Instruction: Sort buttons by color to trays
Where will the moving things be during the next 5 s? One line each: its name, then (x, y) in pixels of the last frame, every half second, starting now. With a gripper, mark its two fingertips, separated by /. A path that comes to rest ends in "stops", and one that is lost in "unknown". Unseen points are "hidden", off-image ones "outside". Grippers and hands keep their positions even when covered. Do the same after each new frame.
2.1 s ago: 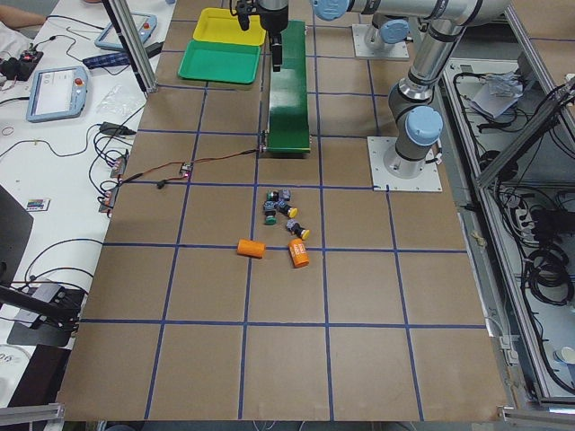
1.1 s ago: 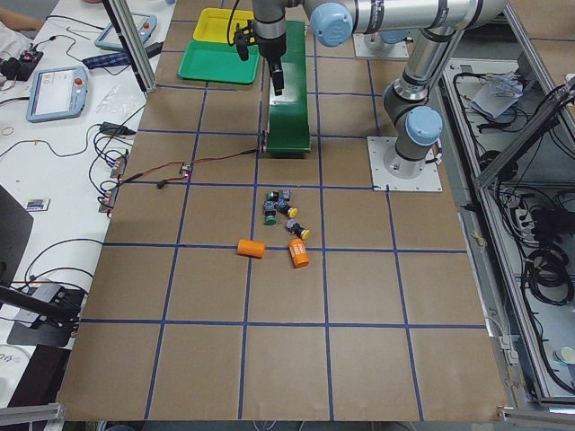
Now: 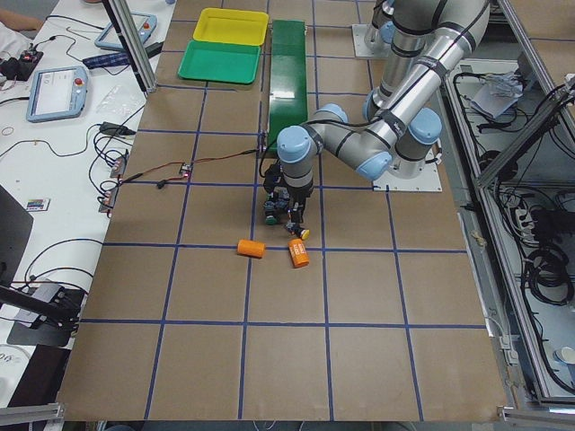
yellow push button: (297, 230) (297, 230) (297, 230) (296, 231) (283, 191) (276, 151) (291, 119) stops
robot's left gripper: (300, 220)/(307, 197) (292, 232)/(308, 214) (286, 237)/(305, 222) (286, 233)/(296, 226) (277, 211)/(286, 205) (262, 138)/(273, 137) (283, 115)/(294, 116) (282, 115)/(292, 117) (283, 117)/(293, 119) (282, 117)/(296, 119) (271, 104)/(293, 109)

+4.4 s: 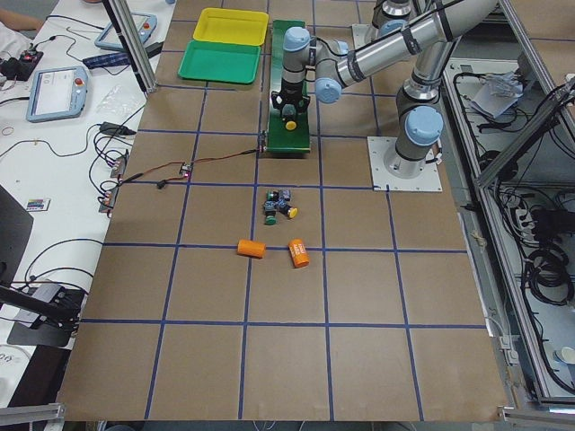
yellow push button: (289, 119) (290, 116) (290, 112) (290, 107) (289, 103) (289, 100) (289, 96) (289, 93) (289, 89) (289, 85) hidden
green push button: (270, 213) (270, 213) (270, 213) (270, 213) (270, 213) (271, 212) (272, 211) (271, 211) (270, 210) (268, 205) (275, 167)
robot's left gripper: (283, 118)/(295, 119) (272, 105)/(295, 110) (258, 123)/(282, 125) (257, 173)/(282, 172) (254, 201)/(280, 199) (248, 214)/(273, 212) (254, 214)/(278, 212) (259, 210)/(283, 208) (259, 208)/(281, 205) (260, 202)/(271, 201) (268, 169)/(279, 168)

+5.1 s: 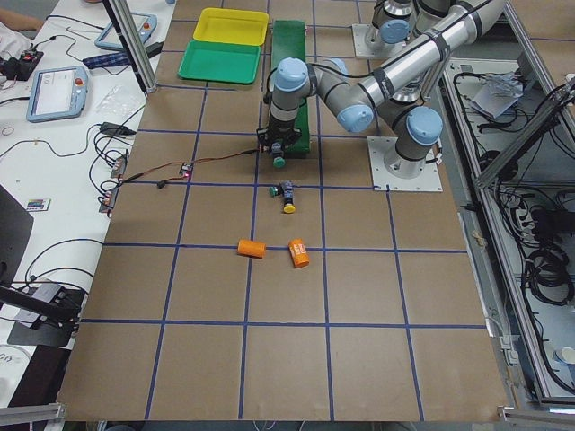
green push button: (278, 155) (284, 135) (289, 117) (288, 118) (287, 119) (287, 119) (286, 115) (286, 111) (286, 107) (286, 103) (286, 99)
robot's left gripper: (270, 154)/(281, 153) (283, 110)/(293, 110) (282, 115)/(292, 115) (280, 122)/(290, 122) (273, 119)/(294, 119) (272, 132)/(297, 127) (285, 182)/(311, 174) (272, 192)/(297, 187) (276, 194)/(300, 190) (278, 196)/(300, 193) (282, 200)/(291, 199)
robot's right gripper: outside outside outside outside (292, 4)/(272, 5) (292, 17)/(272, 19) (293, 24)/(273, 23) (290, 30)/(271, 29) (294, 34)/(274, 36) (297, 37)/(278, 40) (297, 41)/(278, 44)

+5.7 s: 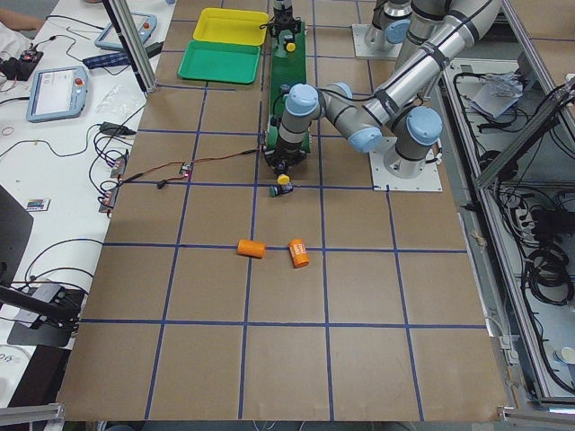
yellow push button: (289, 43) (288, 40) (280, 32) (258, 15) (249, 16) (247, 24) (245, 29) stops
green push button: (286, 93) hidden hidden hidden hidden hidden hidden hidden hidden (285, 64) hidden
yellow push button: (282, 173) (286, 141) (289, 120) (289, 118) (289, 115) (289, 112) (289, 108) (289, 104) (289, 100) (289, 98) hidden
green push button: (281, 189) (281, 189) (281, 189) (281, 189) (281, 189) (281, 189) (281, 189) (281, 189) (281, 189) (281, 179) (280, 157)
robot's left gripper: (276, 173)/(284, 173) (276, 129)/(285, 131) (286, 119)/(294, 120) (280, 118)/(299, 119) (264, 120)/(289, 118) (267, 152)/(285, 138) (280, 176)/(283, 155) (294, 189)/(287, 170) (291, 197)/(284, 179) (286, 196)/(282, 185) (283, 188)/(281, 180)
robot's right gripper: (294, 42)/(279, 44) (294, 38)/(285, 40) (286, 29)/(277, 30) (262, 9)/(254, 8) (251, 17)/(241, 15) (256, 13)/(238, 9) (270, 4)/(251, 2) (286, 13)/(266, 13) (291, 27)/(272, 27) (293, 38)/(273, 37) (294, 46)/(275, 44)

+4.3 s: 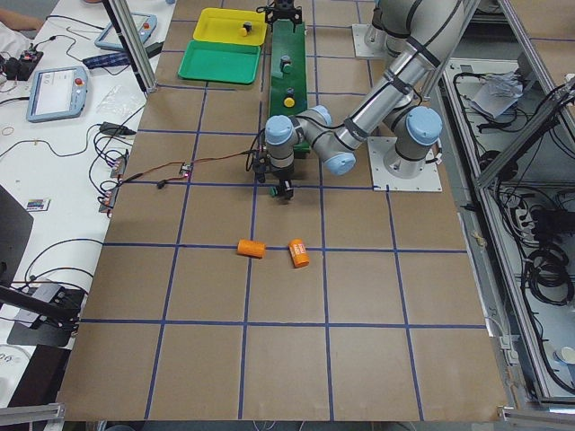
green push button: (285, 64) hidden hidden hidden hidden (276, 40) (244, 43) (238, 49) (235, 56) (233, 62) (233, 62)
yellow push button: (289, 98) hidden hidden hidden hidden hidden hidden hidden hidden (289, 67) (289, 64)
green push button: (281, 189) (280, 166) (279, 144) (279, 121) (281, 120) (283, 119) (285, 119) (285, 116) (284, 111) (284, 107) (284, 103)
robot's left gripper: (288, 198)/(283, 183) (283, 193)/(281, 184) (284, 171)/(280, 163) (284, 128)/(278, 122) (287, 112)/(279, 107) (289, 121)/(281, 117) (295, 121)/(282, 114) (294, 116)/(277, 103) (301, 161)/(290, 141) (315, 204)/(310, 179) (315, 227)/(319, 201)
robot's right gripper: (293, 33)/(273, 33) (294, 43)/(275, 42) (294, 50)/(274, 50) (295, 53)/(276, 53) (294, 52)/(281, 53) (280, 44)/(271, 44) (248, 44)/(239, 43) (241, 48)/(229, 46) (250, 37)/(232, 35) (276, 32)/(256, 30) (295, 43)/(276, 44)

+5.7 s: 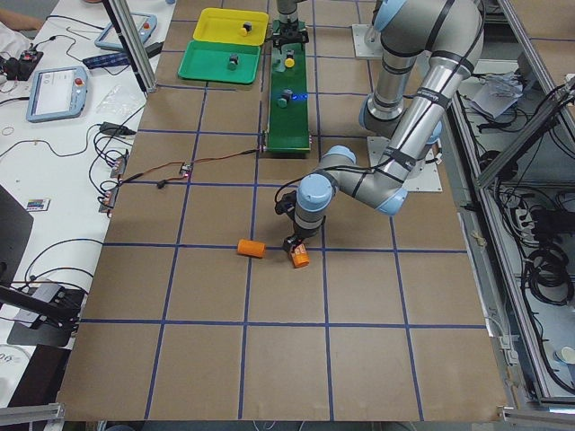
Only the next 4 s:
yellow push button: (289, 59) (281, 49) (273, 39) (264, 34) (253, 34) (243, 33) stops
green push button: (285, 98) (285, 94) (285, 91) hidden hidden hidden hidden (285, 73) (285, 70)
orange cylinder with white print: (298, 253) (300, 252) (301, 251) (297, 230) (288, 189) (279, 148) (286, 137) (291, 129) (290, 128)
robot's left gripper: (293, 250)/(312, 233) (293, 257)/(315, 244) (299, 260)/(314, 251) (297, 255)/(309, 248) (277, 207)/(291, 204) (272, 151)/(285, 153) (282, 132)/(294, 134) stops
robot's right gripper: (301, 51)/(282, 54) (299, 53)/(284, 55) (289, 48)/(282, 49) (256, 21)/(249, 20) (245, 17)/(235, 15) (260, 9)/(241, 6) (287, 10)/(267, 9) (296, 19)/(276, 20) (297, 32)/(277, 33)

